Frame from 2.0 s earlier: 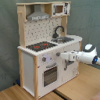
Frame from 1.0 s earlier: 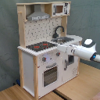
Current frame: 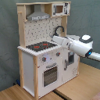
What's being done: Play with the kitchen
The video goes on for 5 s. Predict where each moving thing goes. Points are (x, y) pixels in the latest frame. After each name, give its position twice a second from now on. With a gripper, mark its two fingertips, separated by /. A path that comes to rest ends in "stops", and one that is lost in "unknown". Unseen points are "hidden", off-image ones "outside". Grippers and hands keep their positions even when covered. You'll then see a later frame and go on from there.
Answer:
gripper: (51, 36)/(56, 37) (50, 29)/(55, 32) (51, 23)/(55, 27) (52, 18)/(57, 24) (54, 14)/(59, 21) (56, 12)/(61, 20) (58, 11)/(63, 20) (59, 13)/(64, 22) (60, 16)/(65, 25) (61, 19)/(66, 27) (60, 22)/(65, 29)

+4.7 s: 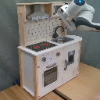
gripper: (61, 20)/(66, 28) (60, 23)/(65, 29) (59, 25)/(64, 31) (58, 28)/(63, 33) (58, 30)/(63, 35) (61, 33)/(64, 37) (63, 35)/(66, 39) (62, 37)/(65, 40) (61, 38)/(64, 42) (60, 39)/(62, 43) (59, 41)/(62, 44)

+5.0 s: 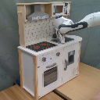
small silver pot: (61, 42) (61, 41) (60, 40) (60, 38) (60, 36) (56, 32) (52, 33) (48, 33) (44, 35) (41, 35) (40, 36)
gripper: (59, 41)/(62, 44) (59, 42)/(61, 44) (61, 43)/(61, 43) (63, 40)/(63, 40) (63, 37)/(63, 37) (60, 34)/(60, 34) (55, 34)/(55, 34) (51, 35)/(51, 35) (47, 37)/(47, 37) (44, 37)/(44, 37) (42, 39)/(42, 39)

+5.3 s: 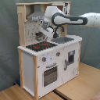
small silver pot: (40, 37) (40, 40) (40, 43) (39, 44) (38, 44) stops
gripper: (44, 39)/(44, 39) (46, 40)/(46, 40) (44, 44)/(44, 44) (42, 45)/(42, 45) (41, 45)/(41, 45) (39, 43)/(44, 46) (40, 37)/(45, 41) (42, 31)/(47, 35) (44, 26)/(49, 30) (46, 21)/(52, 26) (48, 17)/(54, 23)

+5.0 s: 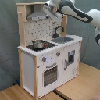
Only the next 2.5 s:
gripper: (48, 17)/(54, 23) (49, 14)/(55, 20) (50, 11)/(56, 17) (49, 8)/(55, 15) (45, 6)/(52, 13) (41, 5)/(48, 13)

